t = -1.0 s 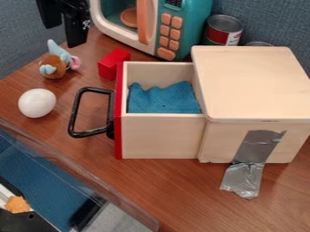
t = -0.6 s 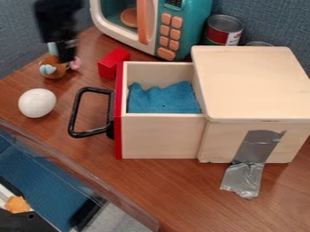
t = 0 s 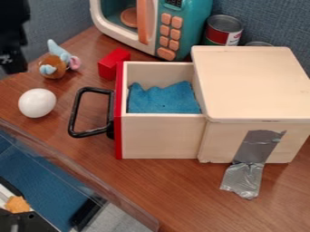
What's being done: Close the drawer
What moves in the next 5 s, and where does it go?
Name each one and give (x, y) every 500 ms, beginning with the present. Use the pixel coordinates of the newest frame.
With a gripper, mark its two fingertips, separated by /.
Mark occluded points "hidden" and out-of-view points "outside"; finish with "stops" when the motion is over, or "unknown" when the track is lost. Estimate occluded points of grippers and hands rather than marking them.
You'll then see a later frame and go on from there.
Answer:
wooden drawer with red front and black handle: (155, 110) (155, 110) (155, 110) (155, 110) (155, 110) (159, 110) (180, 111) (200, 111) (214, 111) (227, 111) (234, 111)
black robot gripper: (17, 57)/(16, 73) (30, 78)/(29, 99) (37, 91)/(36, 113) (39, 101)/(36, 125) (43, 109)/(39, 133) (66, 109)/(63, 132) (87, 105)/(84, 126) (104, 109)/(104, 129) (116, 108)/(118, 127) (127, 107)/(131, 122) (132, 106)/(137, 121)

